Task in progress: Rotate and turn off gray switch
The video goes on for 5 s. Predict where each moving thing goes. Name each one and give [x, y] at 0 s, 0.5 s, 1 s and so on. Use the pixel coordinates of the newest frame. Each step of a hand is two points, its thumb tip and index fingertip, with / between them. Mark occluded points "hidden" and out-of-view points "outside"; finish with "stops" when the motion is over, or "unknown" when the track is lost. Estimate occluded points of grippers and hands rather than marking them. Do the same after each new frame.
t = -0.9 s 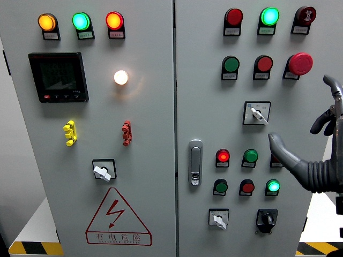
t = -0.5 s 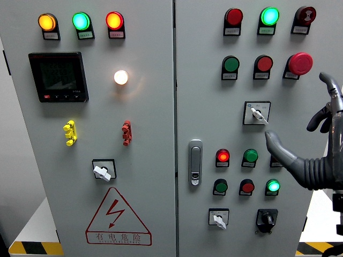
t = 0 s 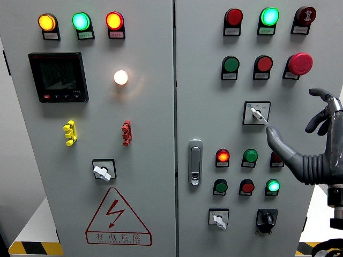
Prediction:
gray robot hand: [270, 128]/[310, 92] [261, 128]/[291, 113] [251, 127]/[276, 120] [245, 126]/[269, 119] [245, 123]/[266, 119] [247, 121]/[265, 119] [250, 121]/[265, 119] [253, 116]/[265, 120] [251, 116]/[265, 120] stops

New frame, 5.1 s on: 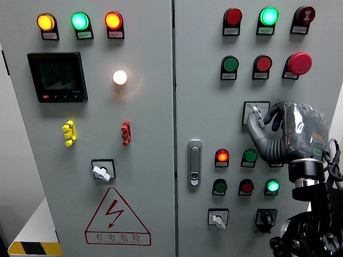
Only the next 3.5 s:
gray robot hand: [252, 113]/[265, 122] [256, 111]/[264, 124] [263, 111]/[268, 119] [271, 115]/[275, 119] [277, 124]/[286, 108] [275, 125]/[305, 85] [264, 134]/[311, 80] [260, 141]/[311, 81]

